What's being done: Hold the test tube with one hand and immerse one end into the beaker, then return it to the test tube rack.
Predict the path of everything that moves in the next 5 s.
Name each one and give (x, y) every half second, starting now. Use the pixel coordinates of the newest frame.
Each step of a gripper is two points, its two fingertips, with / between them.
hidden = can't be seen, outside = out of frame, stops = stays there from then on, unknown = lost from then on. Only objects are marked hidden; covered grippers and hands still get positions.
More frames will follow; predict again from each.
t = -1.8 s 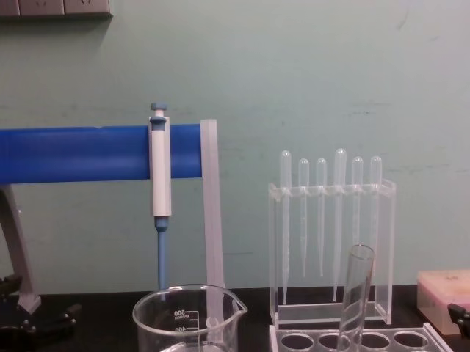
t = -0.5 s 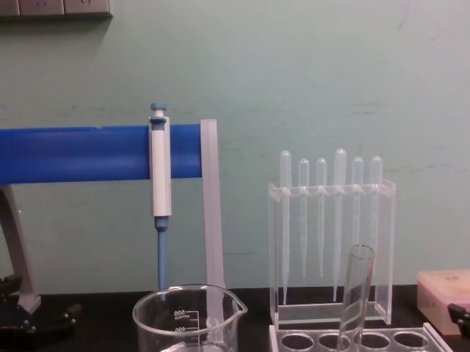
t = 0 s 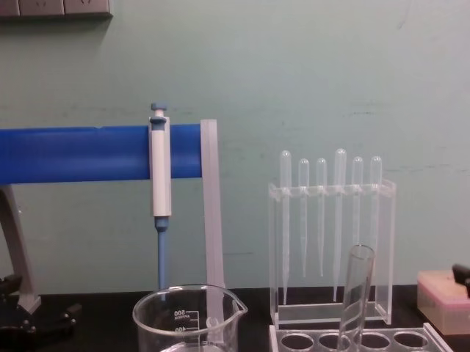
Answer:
glass test tube: (354, 307) (354, 307) (354, 307) (354, 307) (354, 306) (354, 306) (354, 305) (358, 297) (351, 260) (343, 221) (319, 199)
right black gripper: (469, 326)/(455, 272) (469, 341)/(461, 280) (415, 334)/(417, 275) (360, 328)/(373, 269) (338, 319)/(353, 269) (339, 310)/(349, 273) (339, 301)/(345, 277) (343, 283)/(348, 263) (339, 221)/(345, 206) (333, 174)/(339, 163) (308, 147)/(315, 139)

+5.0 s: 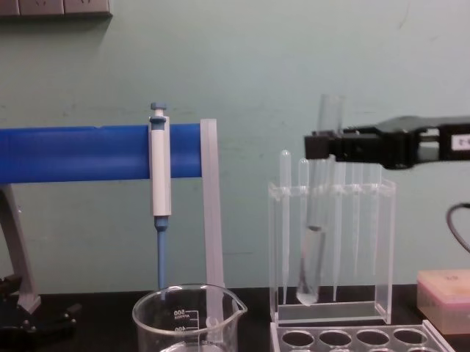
glass test tube: (319, 199) (248, 155) (220, 197) (192, 238) (189, 263) (192, 275) (194, 280) stops
right black gripper: (308, 147)/(315, 139) (234, 100)/(242, 94) (204, 144)/(213, 137) (175, 188)/(184, 180) (170, 219)/(180, 208) (172, 235)/(183, 222) (175, 245)/(185, 232) stops

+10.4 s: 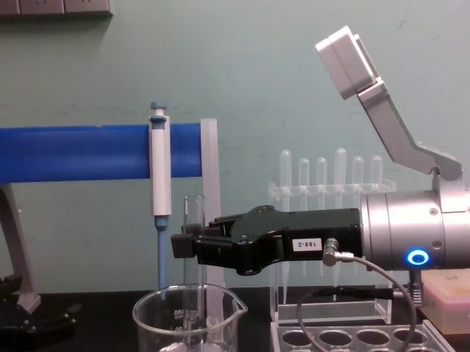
glass test tube: (194, 280) (194, 280) (194, 280) (194, 280) (194, 280) (194, 280) (194, 280) (194, 280) (193, 276) (192, 266) (191, 257)
right black gripper: (175, 246)/(185, 233) (175, 246)/(185, 233) (175, 246)/(185, 233) (175, 246)/(185, 233) (175, 246)/(185, 233) (175, 246)/(185, 233) (175, 246)/(185, 233) (175, 246)/(185, 233) (174, 240)/(185, 228) (173, 225)/(183, 214) (172, 210)/(182, 199)

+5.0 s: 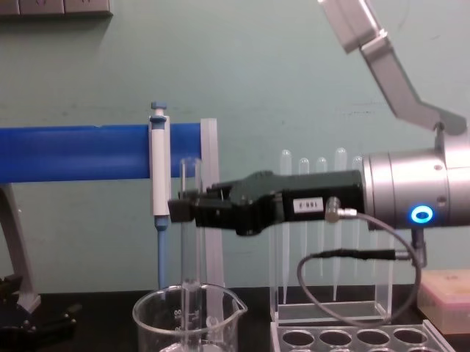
glass test tube: (191, 257) (197, 203) (216, 159) (260, 170) (321, 205) (350, 232) (357, 253) (356, 272) (356, 290) (357, 294) (359, 297)
right black gripper: (172, 210)/(182, 199) (180, 152)/(190, 145) (198, 104)/(208, 98) (244, 114)/(252, 106) (305, 152)/(312, 141) (335, 181)/(342, 169) (341, 208)/(348, 196) (339, 238)/(346, 225) (339, 271)/(345, 256) (337, 274)/(345, 257) (335, 277)/(346, 258)

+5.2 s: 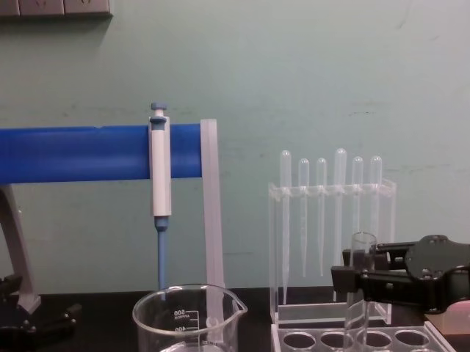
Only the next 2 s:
glass test tube: (359, 298) (351, 303) (347, 305) stops
right black gripper: (335, 279)/(346, 258) (328, 280)/(348, 246) (323, 231)/(350, 196) (383, 215)/(418, 188) (451, 259)/(467, 232)

